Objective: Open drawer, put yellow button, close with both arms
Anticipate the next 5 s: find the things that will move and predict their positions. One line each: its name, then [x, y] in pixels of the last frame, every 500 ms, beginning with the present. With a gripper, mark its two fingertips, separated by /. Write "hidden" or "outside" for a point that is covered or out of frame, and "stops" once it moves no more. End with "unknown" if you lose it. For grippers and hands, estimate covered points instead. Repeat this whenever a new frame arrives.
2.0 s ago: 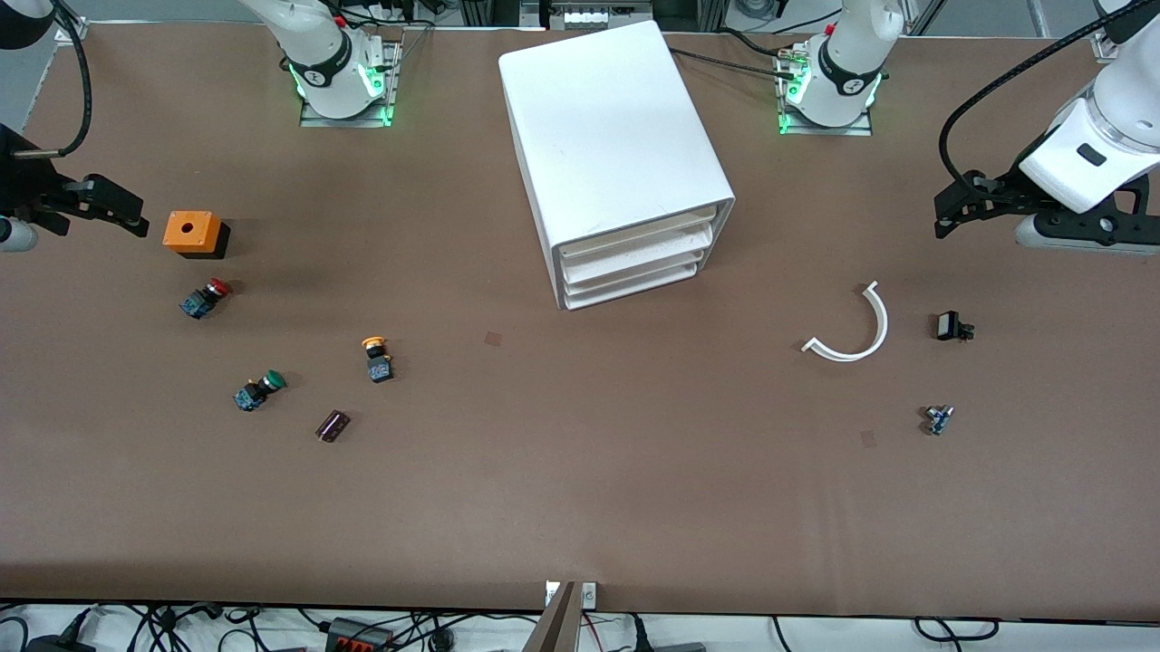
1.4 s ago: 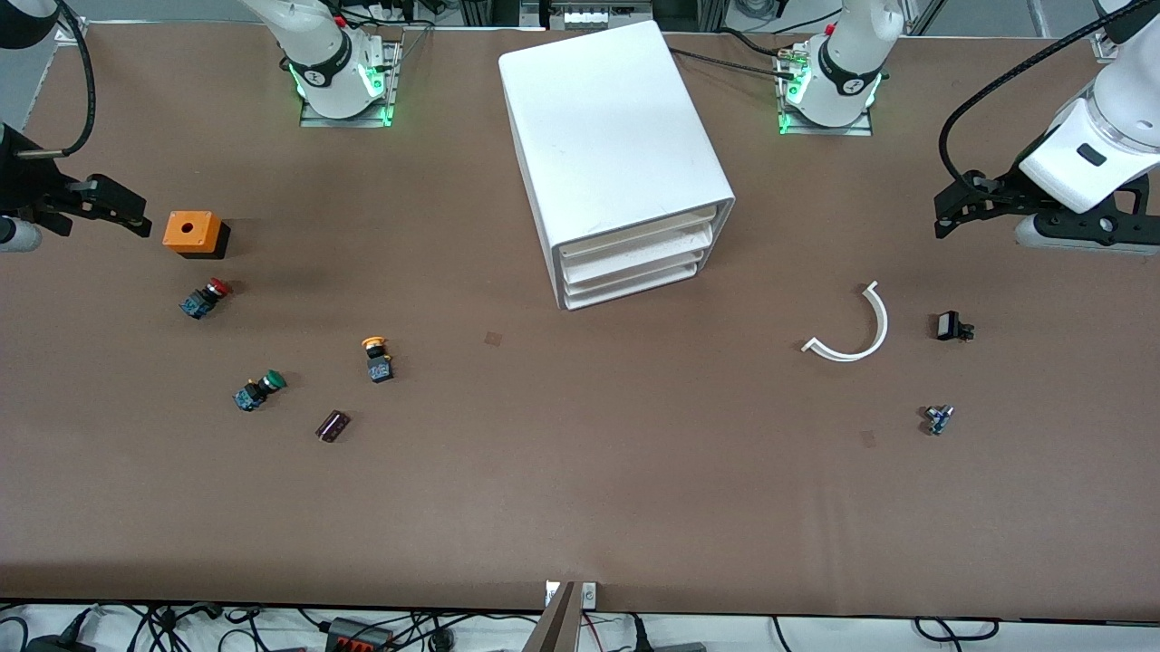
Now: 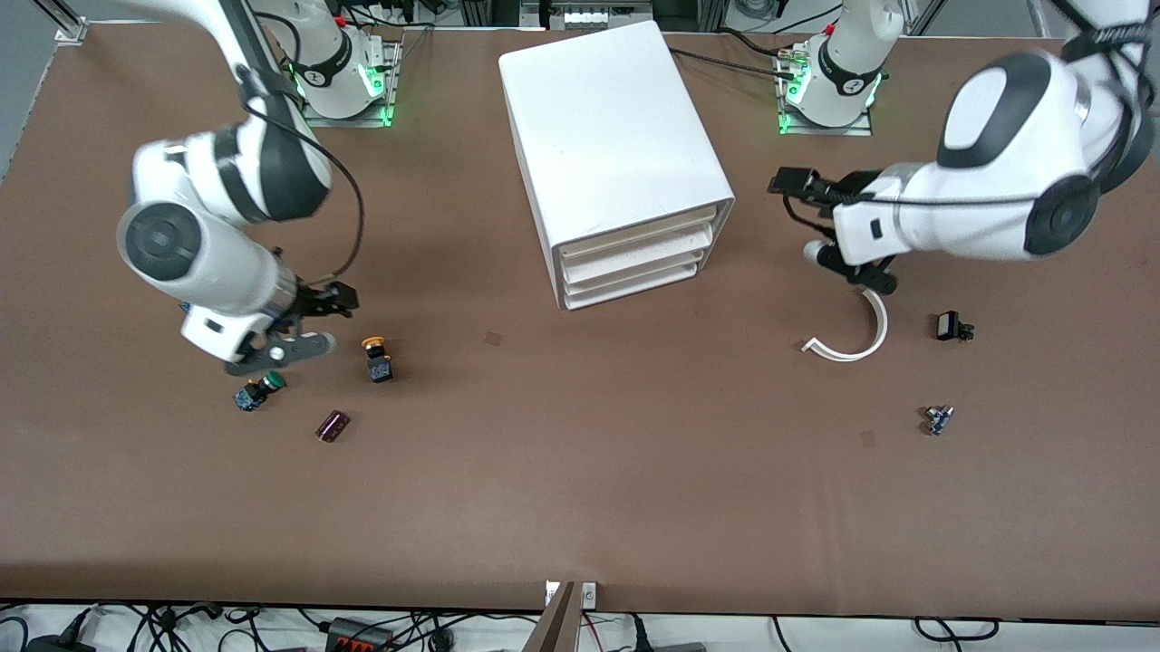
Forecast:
yellow push button: [377, 359] [377, 359] [377, 359] [377, 359] [377, 359] [368, 371] [378, 370] hidden [597, 272] [629, 289] [643, 286]
white cabinet drawer: [616, 158] [616, 158] [616, 158] [616, 158] [616, 158] [620, 172] [637, 227] [641, 239] stops
robot's left gripper: [771, 186]/[817, 210] [710, 236]/[733, 264] [690, 232]/[702, 256] [678, 217]/[685, 238] [677, 219]/[677, 226] [681, 241]/[681, 247] [699, 301]/[699, 306] [714, 312]/[720, 336] [765, 292]/[792, 322] [834, 305]/[890, 326] [863, 335]/[920, 351]
robot's right gripper: [287, 328]/[345, 313] [338, 350]/[387, 336] [352, 363]/[399, 350] [358, 368]/[399, 357] [368, 366]/[388, 361] [355, 382]/[378, 376] [367, 389]/[392, 380] [459, 346]/[486, 337] [584, 279]/[611, 272] [618, 296]/[645, 289] [631, 293]/[656, 287]

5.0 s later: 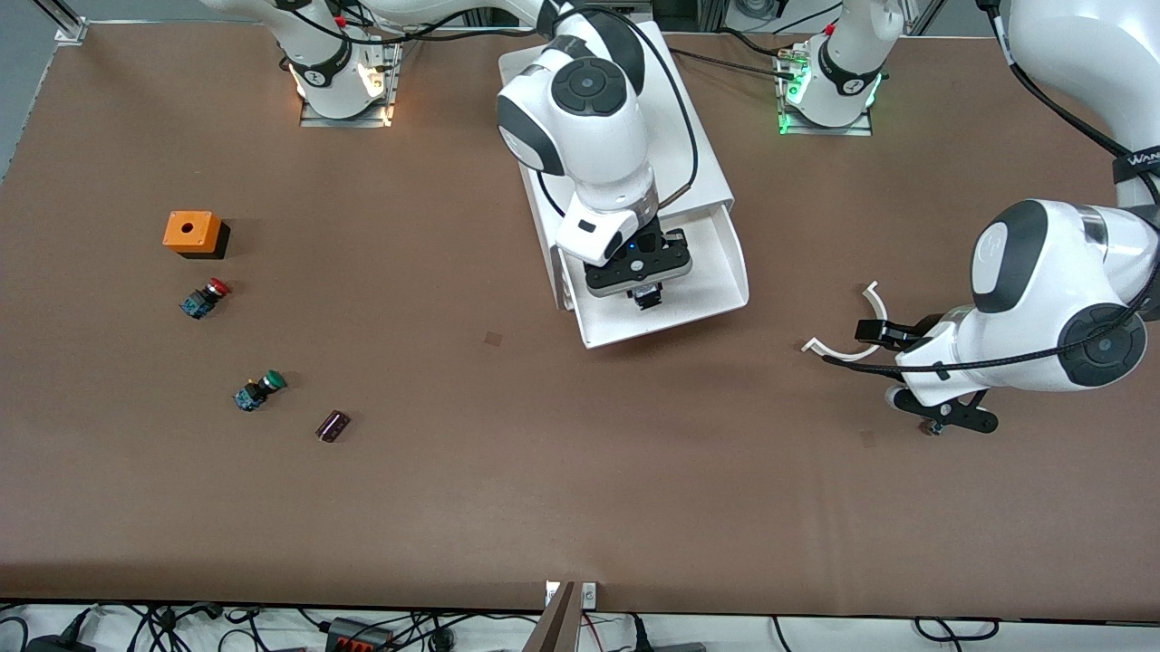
white cabinet drawer: [642, 239] [642, 239] [642, 239] [642, 239] [642, 239] [635, 219] [624, 181] [616, 158] stops
robot's left gripper: [863, 335]/[920, 351] [859, 337]/[917, 350] [855, 338]/[913, 347] [816, 348]/[875, 343] [721, 374]/[776, 361] [653, 346]/[706, 331] [613, 291]/[664, 278] [607, 256]/[659, 244] [637, 278]/[691, 267] [790, 322]/[852, 318] [919, 288]/[990, 292]
robot's right gripper: [631, 293]/[656, 287] [636, 290]/[660, 284] [622, 289]/[677, 276] [574, 315]/[637, 307] [418, 347]/[487, 343] [250, 375]/[321, 369] [174, 360]/[244, 360] [123, 345]/[193, 349] [57, 309]/[130, 311] [49, 281]/[124, 281] [72, 244]/[144, 246]

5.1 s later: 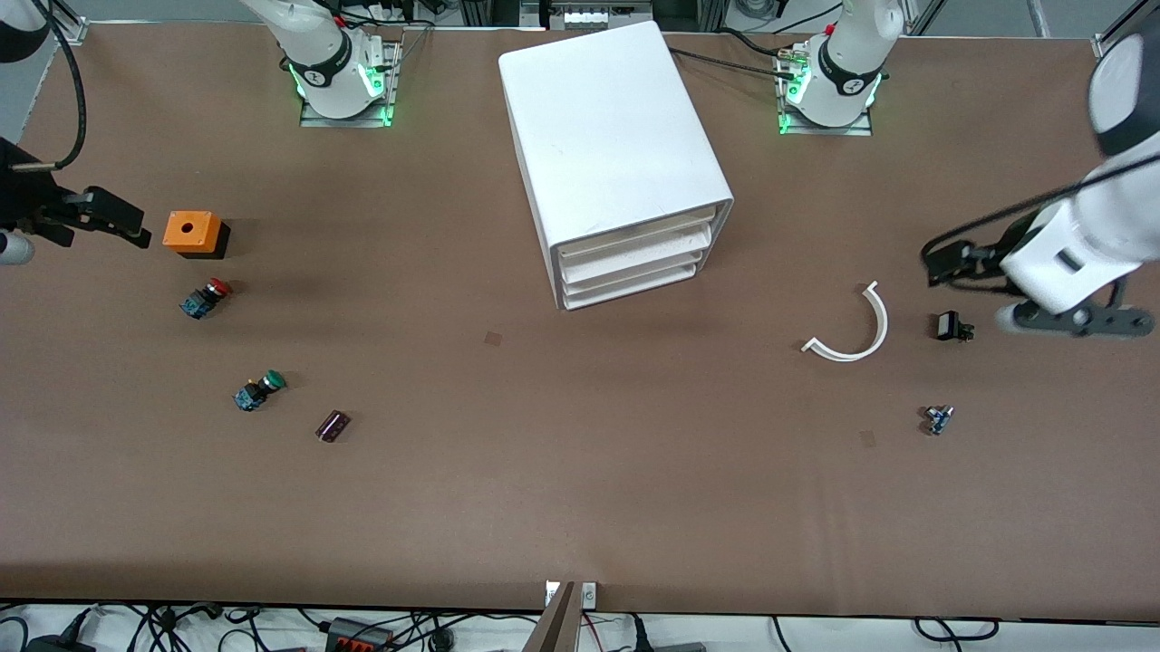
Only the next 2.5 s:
robot's left gripper: [931, 280]/[1003, 284] [963, 249]/[1033, 252] [963, 240]/[1034, 243] stops

